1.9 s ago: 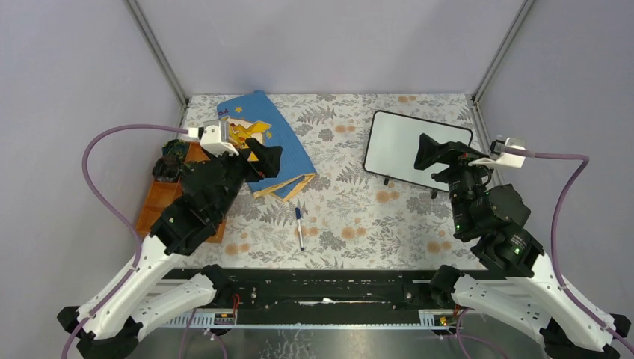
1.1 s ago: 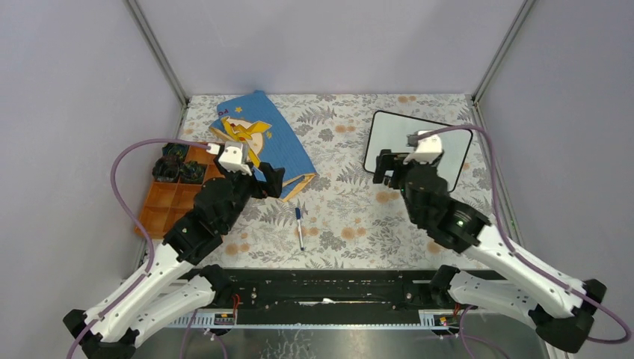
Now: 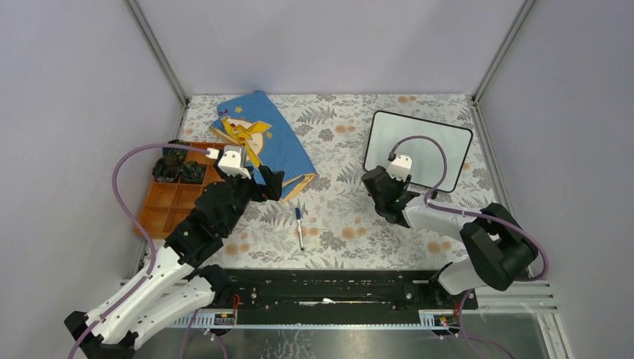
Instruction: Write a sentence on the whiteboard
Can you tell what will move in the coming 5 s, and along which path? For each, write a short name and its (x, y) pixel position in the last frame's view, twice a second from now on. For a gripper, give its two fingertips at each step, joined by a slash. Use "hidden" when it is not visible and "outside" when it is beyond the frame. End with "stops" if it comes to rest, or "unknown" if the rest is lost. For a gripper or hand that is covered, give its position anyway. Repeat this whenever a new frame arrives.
black-framed whiteboard: (417, 151) (417, 151) (417, 151) (417, 151) (416, 152) (415, 153) (397, 164) (378, 174) (366, 177) stops
robot's left gripper: (257, 168)/(284, 173) (257, 169)/(284, 173) (258, 169)/(285, 173) (259, 170)/(286, 174) (259, 170)/(286, 175) (260, 170)/(287, 175) (261, 171)/(287, 176) (262, 171)/(289, 177) (263, 172)/(290, 178) (262, 172)/(289, 178) (274, 158)/(299, 160)
robot's right gripper: (380, 184)/(395, 189) (383, 181)/(395, 185) (385, 181)/(395, 184) (385, 179)/(392, 181) (386, 179)/(389, 180) (387, 183)/(390, 184) (377, 197)/(380, 197) (352, 210)/(355, 210) (342, 212)/(346, 212) (332, 214)/(351, 213) (357, 201)/(378, 198)

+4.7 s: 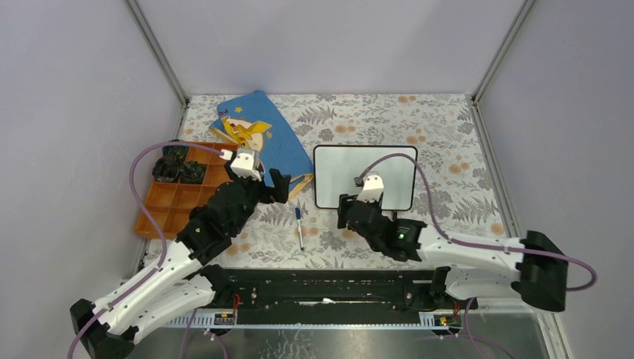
robot's left gripper: (265, 171)/(291, 177) (271, 160)/(293, 158) (288, 157)/(305, 156) (297, 157)/(311, 157) (300, 160)/(314, 159) (304, 163)/(317, 163) (311, 167)/(323, 167) (314, 170)/(326, 171) (318, 173)/(330, 175) (322, 177)/(335, 179) (325, 179)/(338, 182)
robot's right gripper: (339, 209)/(360, 206) (374, 210)/(396, 210) (386, 216)/(407, 220) (386, 218)/(406, 222) (388, 212)/(404, 216) (387, 213)/(400, 216) (390, 213)/(400, 215) stops

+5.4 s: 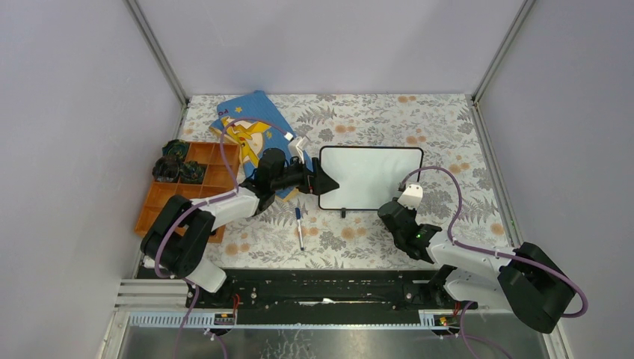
robot's left gripper: (326, 181)/(339, 184) (326, 184)/(339, 187) (328, 187)/(341, 190) (321, 183)/(337, 186) (308, 174)/(327, 177) (268, 159)/(293, 162) (233, 168)/(260, 163) (210, 170)/(237, 161) (214, 170)/(241, 162) stops
robot's right gripper: (393, 214)/(396, 214) (393, 214)/(396, 214) (393, 214)/(396, 214) (386, 214)/(398, 216) (386, 213)/(406, 217) (361, 213)/(377, 210) (301, 227)/(318, 221) (291, 233)/(304, 229) (297, 233)/(306, 230) stops

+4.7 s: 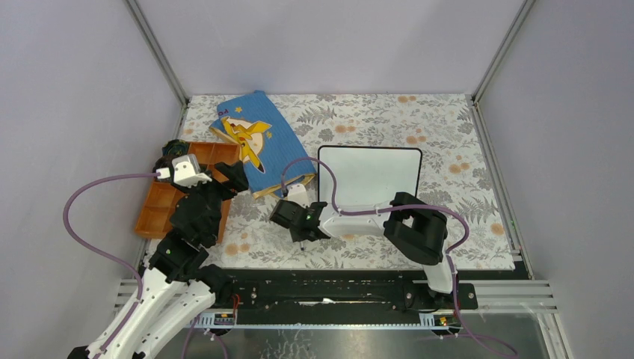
white marker pen: (299, 228) (305, 229) (313, 226) (335, 213) (341, 208) (334, 206) (331, 205) (330, 204) (326, 209) (323, 215) (323, 217)
blue marker cap: hidden hidden hidden (329, 193) (335, 187) (328, 185) (325, 184) (324, 183) (319, 188) (316, 193) (315, 194)
robot's left gripper: (215, 170)/(242, 162) (216, 170)/(243, 162) (224, 169)/(250, 164) (284, 158)/(302, 166) (325, 177)/(332, 183) (328, 182)/(334, 186) (329, 183)/(332, 185) (331, 184)/(331, 184) (326, 190)/(326, 190) (321, 193)/(321, 193) (320, 192)/(320, 192)
robot's right gripper: (298, 233)/(305, 231) (301, 231)/(302, 231) (313, 229)/(313, 229) (341, 214)/(341, 214) (343, 210)/(343, 210) (334, 206)/(334, 206) (332, 205)/(332, 205) (325, 210)/(334, 203) (317, 206)/(328, 197) (309, 211)/(313, 206) (311, 210)/(311, 209)

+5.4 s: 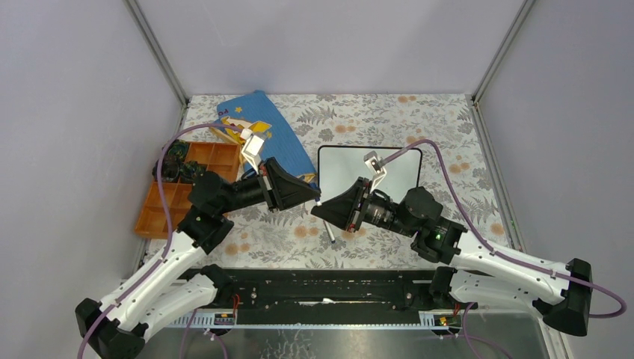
white marker pen: (324, 218) (327, 218) (330, 222) (356, 207) (362, 208) (366, 210) (367, 210) (367, 210) (361, 212) (350, 215) (337, 220)
blue marker cap: (316, 194) (318, 194) (314, 177) hidden hidden hidden hidden (293, 223) stops
robot's left gripper: (320, 190)/(320, 190) (322, 190)/(322, 190) (319, 176)/(319, 176) (300, 164)/(300, 164) (293, 214)/(293, 214) (292, 225)/(292, 225) (293, 223)/(296, 223) (291, 221)/(299, 220) (292, 190)/(310, 190) (285, 168)/(304, 176) (323, 188)/(325, 205)
robot's right gripper: (312, 209)/(313, 208) (315, 210)/(315, 209) (319, 215)/(320, 214) (343, 202)/(344, 201) (357, 202)/(358, 201) (359, 204)/(360, 203) (360, 203)/(362, 203) (360, 204)/(362, 203) (357, 202)/(359, 201) (341, 209)/(342, 208) (326, 218)/(327, 216)

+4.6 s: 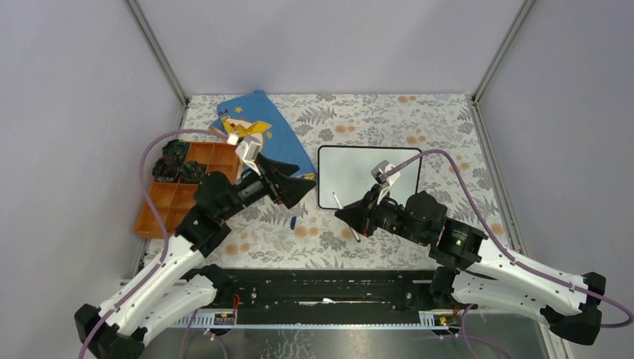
white marker pen: (346, 216) (334, 221) (332, 224) (332, 225) (334, 219) (319, 190) (314, 186) (311, 185) stops
robot's left gripper: (301, 169)/(316, 181) (324, 194)/(324, 210) (324, 204)/(324, 211) (325, 209)/(325, 209) (323, 203)/(323, 203) (301, 181)/(301, 181) (295, 177)/(295, 177) (292, 176)/(292, 176) stops
robot's right gripper: (336, 212)/(338, 210) (323, 218)/(324, 217) (321, 221)/(321, 219) (320, 222)/(321, 221) (315, 226)/(322, 212) (321, 204)/(327, 193) (316, 185)/(320, 181) (311, 183)/(314, 181) stops

